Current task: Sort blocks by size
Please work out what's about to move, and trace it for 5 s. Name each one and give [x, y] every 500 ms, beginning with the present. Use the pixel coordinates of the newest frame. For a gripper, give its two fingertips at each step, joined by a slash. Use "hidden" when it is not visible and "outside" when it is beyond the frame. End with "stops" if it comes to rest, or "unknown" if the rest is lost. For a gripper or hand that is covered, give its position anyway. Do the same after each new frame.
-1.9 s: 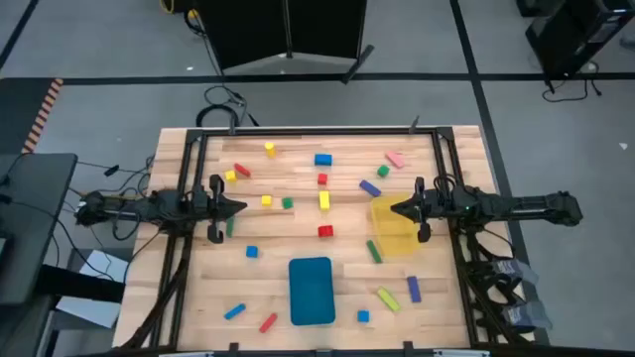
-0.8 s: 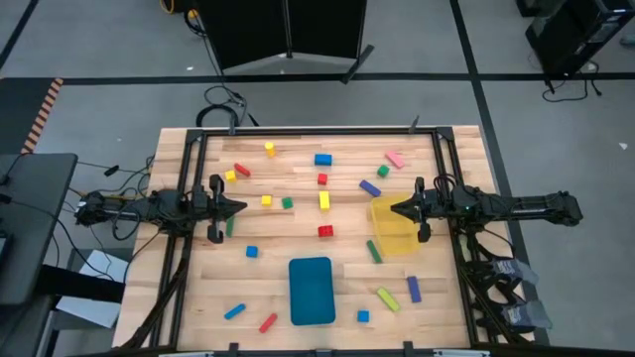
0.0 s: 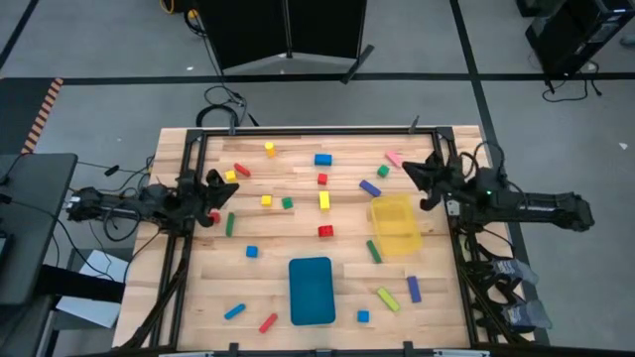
red rectangular block: [325, 231] [325, 231] [325, 231] [325, 231] [325, 232] [323, 227] [332, 227] [370, 221] hidden hidden hidden
robot's left gripper: [239, 186]/[239, 186] [253, 174]/[253, 175] [253, 169]/[254, 176] [254, 173]/[256, 182] [255, 174]/[257, 183] [256, 175]/[258, 184] [266, 185]/[268, 194] [277, 197]/[279, 204] [281, 203]/[283, 210] [265, 190]/[271, 195] [249, 166]/[259, 175]
robot's right gripper: [400, 164]/[400, 162] [349, 200]/[348, 198] [329, 237]/[328, 230] [327, 241]/[325, 221] [328, 238]/[326, 223] [326, 234]/[325, 224] [329, 229]/[327, 218] [379, 225]/[380, 215] [392, 226]/[403, 208] [374, 225]/[385, 206] [366, 222]/[374, 204]

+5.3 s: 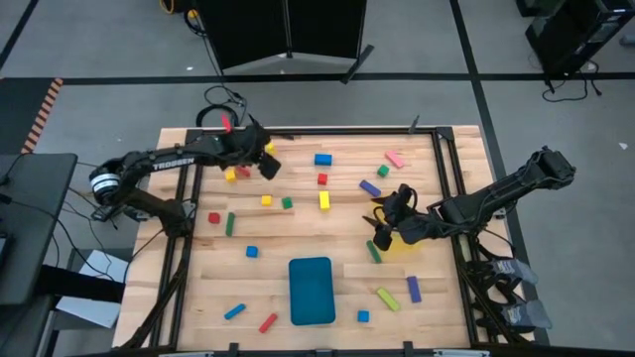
yellow cylinder: [270, 150] [270, 150] hidden hidden hidden [304, 251] [306, 287] [313, 281] [319, 273] stops
robot's left gripper: [258, 149]/[269, 157] [262, 147]/[276, 156] [267, 149]/[281, 157] [275, 149]/[281, 152] [303, 164]/[307, 170] [315, 266]/[312, 275] [314, 284]/[311, 297] [319, 258]/[316, 283] [297, 228]/[299, 248] [280, 210]/[285, 226] [279, 208]/[284, 224]
robot's right gripper: [363, 217]/[371, 201] [361, 217]/[369, 200] [361, 217]/[369, 201] [362, 216]/[369, 202] [360, 216]/[367, 202] [359, 216]/[366, 203] [356, 228]/[360, 214] [356, 231]/[361, 213] [347, 225]/[355, 209] [321, 208]/[333, 195] [316, 205]/[329, 196]

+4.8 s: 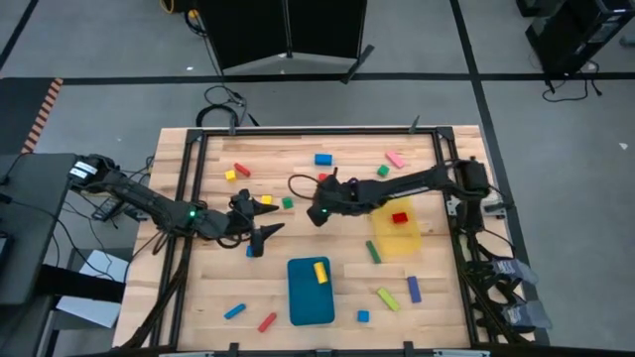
yellow cube: [266, 200] [266, 200] [266, 200] [266, 200] [266, 200] [267, 200] [270, 199] hidden [307, 194] [335, 210] [356, 219]
robot's left gripper: [279, 207]/[284, 224] [279, 208]/[284, 224] [279, 208]/[284, 224] [276, 203]/[284, 215] [265, 197]/[275, 206] [257, 197]/[272, 205] [261, 197]/[277, 205] [267, 197]/[274, 201] [295, 189]/[301, 194] [345, 206]/[349, 214] [369, 217]/[372, 226]
robot's right gripper: [318, 204]/[332, 195] [320, 205]/[333, 197] [317, 209]/[323, 204] [296, 255]/[298, 246] [306, 292]/[306, 277] [303, 297]/[303, 270] [303, 294]/[303, 272] [304, 293]/[303, 271] [334, 273]/[335, 251] [361, 254]/[368, 233] [381, 256]/[390, 236]

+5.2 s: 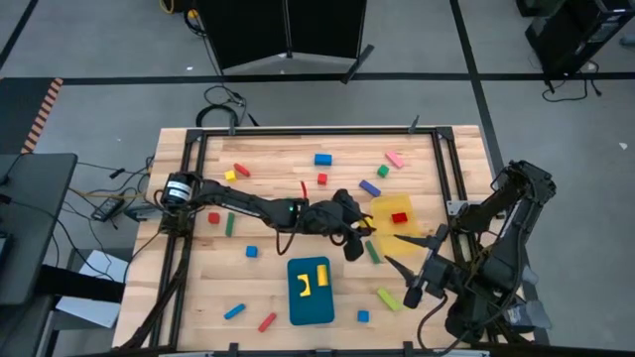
yellow cube: [364, 222] hidden hidden [388, 224] stops
long lime green block: [388, 299] [388, 299] [388, 299] [388, 299] [388, 299] [388, 299] hidden hidden hidden hidden [347, 292]
robot's left gripper: [373, 218]/[375, 227] [380, 214]/[382, 223] [392, 210]/[396, 218] [385, 201]/[392, 217] [315, 199]/[318, 209] [285, 207]/[287, 218] stops
robot's right gripper: [385, 256]/[394, 235] [386, 253]/[396, 233] [385, 252]/[395, 232] [383, 256]/[393, 236] [351, 269]/[356, 250] [368, 296]/[372, 275] [383, 315]/[390, 296] [386, 310]/[395, 294] [387, 306]/[390, 299] [377, 297]/[380, 290] [337, 297]/[339, 289]

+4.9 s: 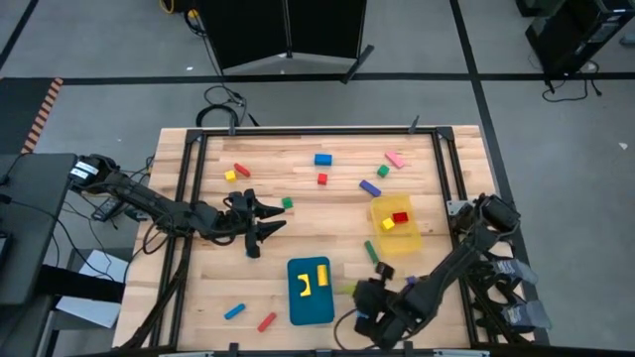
yellow cylinder: [322, 276] [322, 276] [315, 273] [309, 273] stops
long lime green block: [357, 293] [317, 290] [320, 300] stops
blue cube: hidden hidden hidden [252, 252] hidden hidden hidden hidden [355, 219] [383, 222] [386, 238]
robot's left gripper: [285, 210]/[286, 222] [285, 210]/[286, 222] [285, 213]/[287, 224] [272, 209]/[277, 218] [262, 233]/[267, 244] [252, 239]/[254, 258] [254, 244]/[256, 255] [285, 234]/[287, 243] [362, 208]/[365, 217] [392, 209]/[395, 216] [377, 197]/[382, 212]
robot's right gripper: [352, 295]/[354, 288] [315, 296]/[316, 287] [312, 292]/[317, 267] [362, 249]/[370, 233] [371, 226]/[380, 212] [370, 228]/[379, 212] [371, 226]/[380, 211] [382, 212]/[391, 197] [393, 196]/[404, 182] [395, 195]/[406, 181] [394, 202]/[404, 188]

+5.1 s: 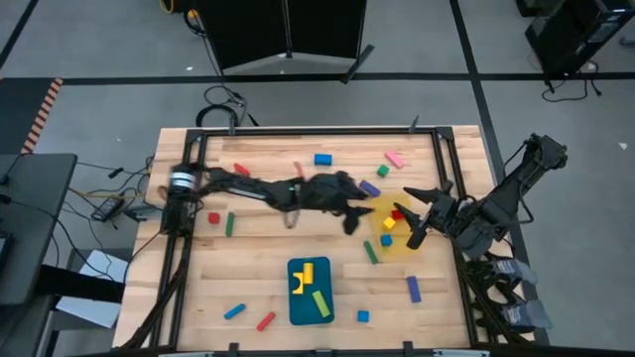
long dark green block: [371, 252] [371, 252] hidden [371, 252] [371, 252] [371, 253] [370, 253] [367, 253] [338, 271] [315, 291] [316, 294]
robot's left gripper: [368, 195]/[373, 208] [296, 180]/[300, 189] [277, 185]/[280, 194] [277, 186]/[280, 195] [277, 187]/[280, 196] [278, 187]/[281, 197] [278, 187]/[280, 197] [278, 187]/[280, 197] [278, 187]/[280, 197] [278, 189]/[280, 199] [269, 185]/[276, 191]
robot's right gripper: [394, 203]/[403, 189] [364, 229]/[370, 214] [357, 277]/[360, 260] [364, 282]/[373, 268] [375, 279]/[385, 270] [371, 270]/[382, 263] [367, 261]/[378, 255] [368, 258]/[372, 256] [342, 257]/[345, 254] [314, 299]/[316, 291] [327, 276]/[335, 250]

